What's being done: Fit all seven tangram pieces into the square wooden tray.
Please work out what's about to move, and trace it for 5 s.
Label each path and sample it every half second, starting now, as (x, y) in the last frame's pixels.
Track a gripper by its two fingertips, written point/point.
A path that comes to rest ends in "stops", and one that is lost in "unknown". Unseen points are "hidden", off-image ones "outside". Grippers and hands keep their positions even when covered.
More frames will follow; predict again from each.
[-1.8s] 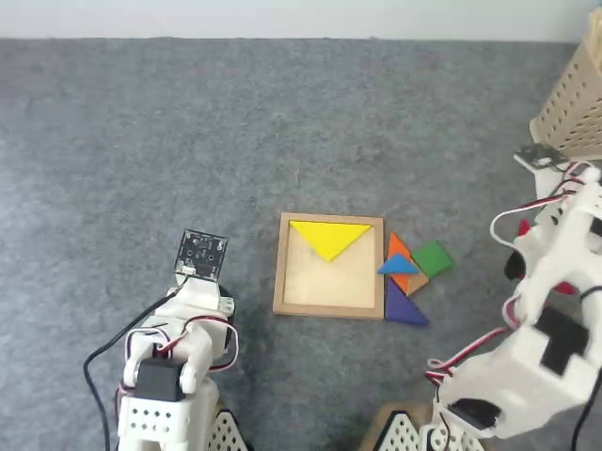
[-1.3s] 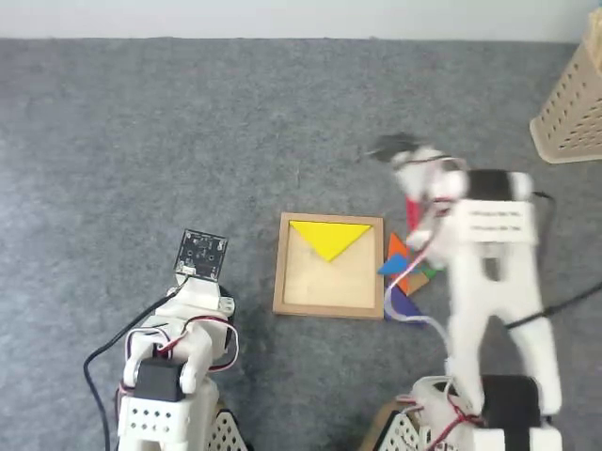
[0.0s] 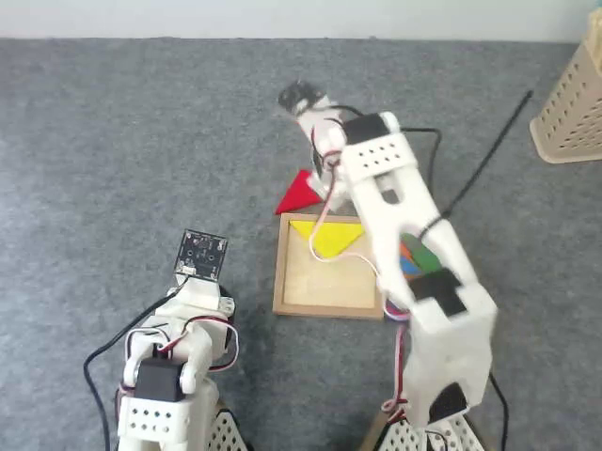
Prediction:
red triangle: (309, 195) (318, 202) (327, 209) (334, 215) (331, 217) (329, 219) (331, 226) (329, 228) (327, 231) stops
square wooden tray: (330, 265) (330, 270) (330, 275) (330, 280) (329, 284) (327, 288) (329, 292) stops
yellow triangle: (329, 237) (329, 241) (329, 246) (328, 250) (326, 254) (325, 257) (326, 262) stops
right gripper: (322, 201)/(340, 183) (323, 199)/(343, 186) (324, 197)/(347, 189) (325, 196)/(350, 192) (325, 197)/(350, 192) (325, 198)/(350, 193) (329, 208)/(351, 201) (322, 214)/(343, 206) (327, 214)/(346, 205) (335, 223)/(349, 211) (333, 233)/(345, 216)

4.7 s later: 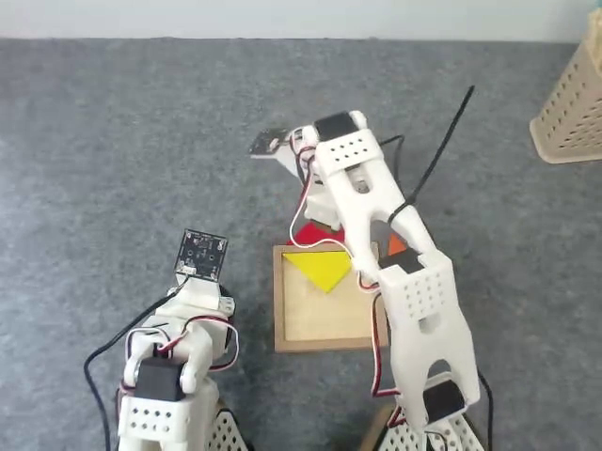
red triangle: (326, 232) (326, 232) (334, 221) (349, 207) (350, 200) (346, 199) (347, 198) (349, 198) (336, 246) (314, 286) (298, 297)
right gripper: (337, 230)/(348, 215) (331, 235)/(342, 217) (335, 225)/(348, 209) (334, 217)/(346, 199) (341, 204)/(351, 185) (344, 205)/(355, 185) (344, 208)/(356, 190) (343, 202)/(356, 191) (328, 247)/(341, 241) (308, 290)/(321, 283) (291, 300)/(305, 294)

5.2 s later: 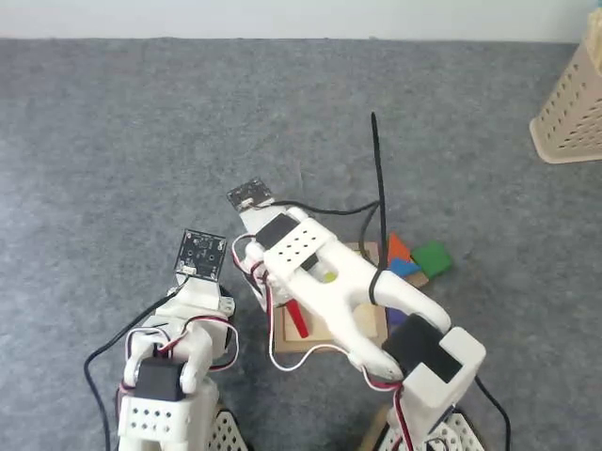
red triangle: (292, 301) (293, 303) (293, 303) (300, 298) (306, 293) (306, 293) (306, 293) (303, 295) stops
right gripper: (285, 304)/(298, 298) (286, 304)/(299, 299) (286, 304)/(302, 298) (296, 291)/(314, 284) (306, 278)/(326, 271) (315, 279)/(332, 272) (324, 280)/(338, 273) (324, 286)/(336, 280) (345, 292)/(357, 286) (390, 283)/(404, 277) (391, 268)/(407, 263)

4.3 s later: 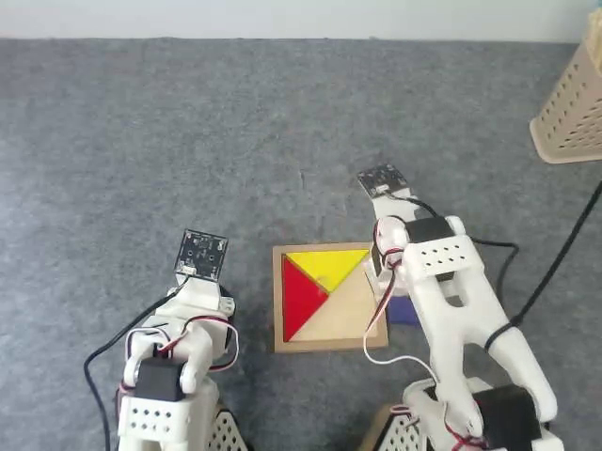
orange parallelogram: hidden hidden hidden (401, 267) (401, 267) (401, 268) (406, 268) (413, 269) (413, 269) (406, 270) (410, 253)
small blue triangle: hidden hidden hidden (417, 278) (417, 278) (417, 279) (420, 280) (424, 281) (424, 282) (425, 291) (427, 296)
green square: hidden hidden hidden (440, 261) hidden hidden hidden (456, 263) (456, 263) hidden (456, 263)
right gripper: (389, 288)/(403, 283) (390, 274)/(406, 268) (391, 259)/(409, 254) (392, 244)/(412, 240) (391, 252)/(413, 248) (390, 260)/(413, 255) (397, 260)/(420, 256) (408, 246)/(429, 243) (407, 230)/(430, 227) (395, 280)/(417, 275) (401, 257)/(420, 253)

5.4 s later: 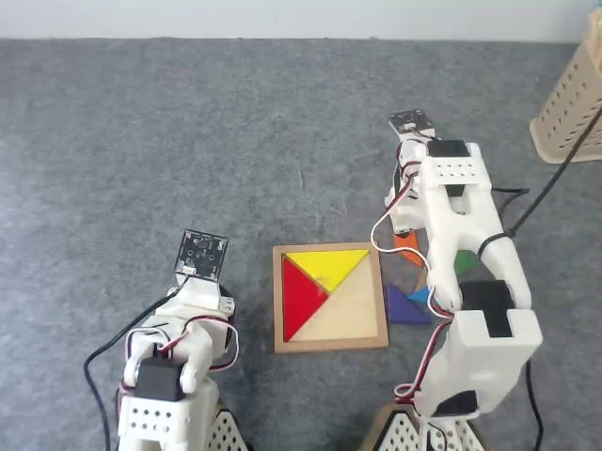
orange parallelogram: (407, 241) (410, 241) hidden hidden hidden hidden hidden (426, 237) (416, 245) (406, 254) (405, 256)
right gripper: (403, 236)/(423, 231) (389, 246)/(418, 237) (390, 247)/(419, 237) (390, 247)/(421, 237) (390, 248)/(423, 238) (399, 244)/(429, 235) (408, 240)/(434, 232) (414, 239)/(436, 232) (403, 249)/(426, 241) (392, 260)/(416, 250) (391, 261)/(414, 251)

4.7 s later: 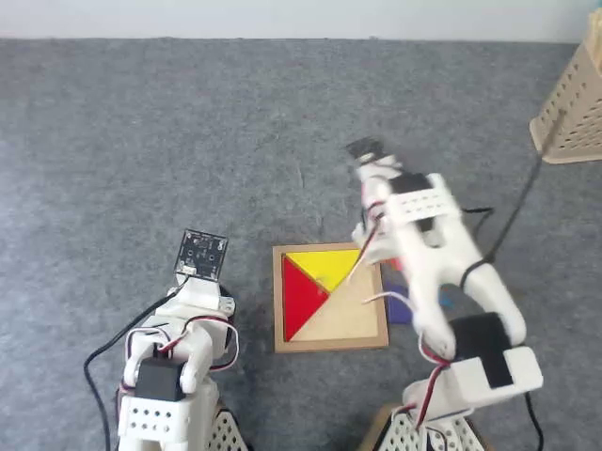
red triangle: (300, 298) (300, 298) (300, 298) (300, 298) (300, 298) (300, 298) (300, 298) (306, 297) (314, 296) stops
square wooden tray: (330, 297) (330, 297) (330, 297) (330, 297) (330, 297) (330, 297) (330, 297) (335, 296) (343, 294) stops
orange parallelogram: (403, 257) (406, 255) (410, 253) (413, 252) (417, 252) (412, 258) (372, 287) (368, 292) (372, 288) (372, 288) (375, 282)
purple triangle: (402, 307) (402, 307) (402, 307) (402, 307) (402, 307) (402, 307) (402, 307) hidden (420, 304) stops
right gripper: (388, 264)/(412, 254) (394, 259)/(415, 250) (400, 253)/(418, 246) (405, 252)/(422, 245) (408, 254)/(425, 245) (403, 261)/(420, 251) (362, 288)/(380, 279) (357, 296)/(376, 286) (359, 288)/(381, 278) (360, 288)/(382, 279) (363, 284)/(383, 275)

